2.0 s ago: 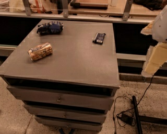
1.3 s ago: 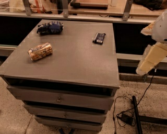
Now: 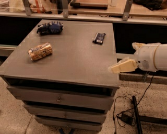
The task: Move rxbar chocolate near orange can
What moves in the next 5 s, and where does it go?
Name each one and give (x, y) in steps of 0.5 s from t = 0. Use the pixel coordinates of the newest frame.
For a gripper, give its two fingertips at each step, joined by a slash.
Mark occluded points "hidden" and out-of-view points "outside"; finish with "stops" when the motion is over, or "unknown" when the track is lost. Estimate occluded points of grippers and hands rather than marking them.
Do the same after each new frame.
robot gripper with yellow fingers: (110, 70)/(133, 45) (109, 66)/(135, 42) (104, 62)/(131, 40) (98, 58)/(125, 39) (91, 54)/(120, 38) (88, 52)/(116, 37) (86, 49)/(113, 37) (85, 47)/(112, 36) (85, 45)/(111, 36) (84, 44)/(110, 36) (85, 41)/(106, 35)

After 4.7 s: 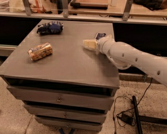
dark rxbar chocolate bar: (99, 38) (97, 37) (95, 37) (91, 33) (88, 27) (84, 23) (77, 26) (69, 31) (62, 40) (59, 39) (58, 38)
robot gripper with yellow fingers: (84, 43)/(110, 36) (86, 41)/(104, 35) (88, 38)/(98, 35) (87, 35)/(92, 32) (85, 29)/(90, 25) (82, 26)/(86, 21) (76, 29)/(80, 23) (70, 34)/(73, 28) (63, 41)/(65, 35) (60, 41)/(63, 35) (59, 39)/(62, 33)

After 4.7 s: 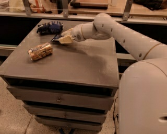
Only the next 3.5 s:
dark rxbar chocolate bar: (58, 39) (58, 37) (58, 35) (58, 34) (60, 36) (62, 39) stops
robot gripper with yellow fingers: (59, 41)/(62, 35) (58, 39)/(62, 33) (58, 37)/(61, 31) (57, 36)/(61, 30) (56, 38)/(66, 29) (57, 39)/(73, 26) (63, 38)/(80, 25) (69, 36)/(88, 24)

